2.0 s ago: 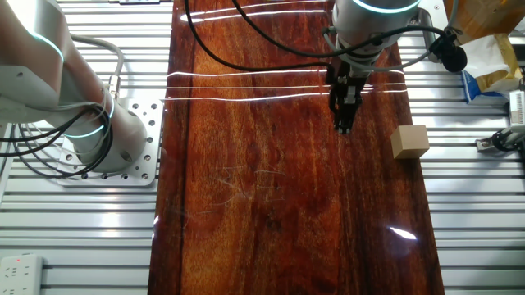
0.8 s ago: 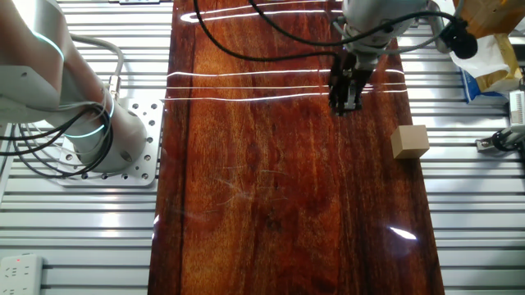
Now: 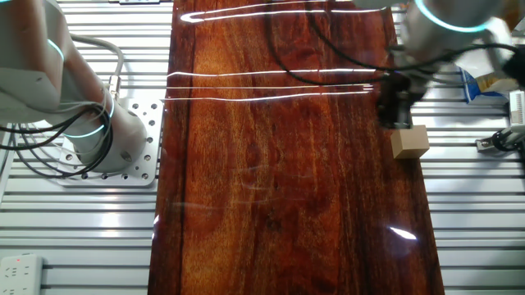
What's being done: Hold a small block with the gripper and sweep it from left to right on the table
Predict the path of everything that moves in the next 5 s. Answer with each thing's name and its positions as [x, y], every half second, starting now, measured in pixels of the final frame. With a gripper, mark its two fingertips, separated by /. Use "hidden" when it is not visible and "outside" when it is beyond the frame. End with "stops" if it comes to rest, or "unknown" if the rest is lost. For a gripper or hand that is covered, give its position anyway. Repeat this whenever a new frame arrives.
gripper: [378, 127]/[378, 127] [409, 135]/[409, 135] [422, 137]/[422, 137] [431, 135]/[431, 136] [429, 134]/[430, 141] [429, 125]/[433, 148] [427, 118]/[435, 158] [425, 122]/[433, 161] [422, 117]/[429, 156] [416, 121]/[423, 159] [412, 125]/[419, 163]

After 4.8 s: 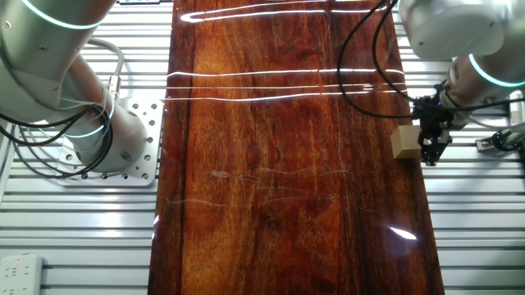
gripper: [413, 123]/[420, 162] [411, 126]/[418, 163] [411, 131]/[416, 161] [411, 131]/[416, 161] [411, 134]/[415, 158] stops

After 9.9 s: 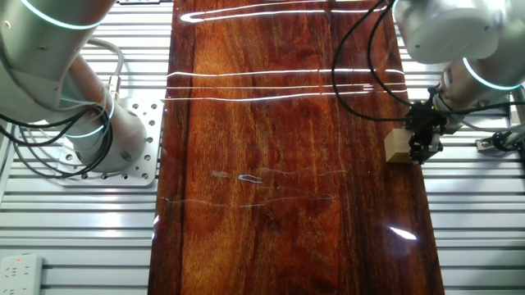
small wooden block: [403, 146] [402, 145] [402, 145] [402, 145] [402, 145] [401, 146] [397, 147] [390, 149] [382, 150] [373, 150] [365, 151]
gripper: [405, 139]/[409, 160] [407, 139]/[409, 160] [404, 138]/[407, 159] [405, 139]/[408, 160] [404, 138]/[407, 160] [402, 139]/[405, 160] [396, 141]/[399, 162] [393, 142]/[397, 163] [384, 143]/[387, 165] [376, 141]/[378, 163] [365, 144]/[368, 166]

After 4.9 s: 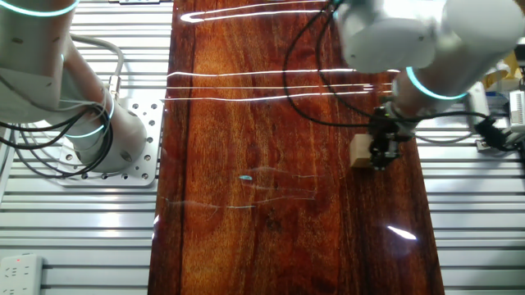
small wooden block: [366, 151] [361, 150] [356, 148] [352, 148] [350, 148] stops
gripper: [369, 144]/[372, 165] [365, 143]/[367, 165] [360, 142]/[362, 163] [354, 140]/[357, 161] [353, 141]/[354, 162] stops

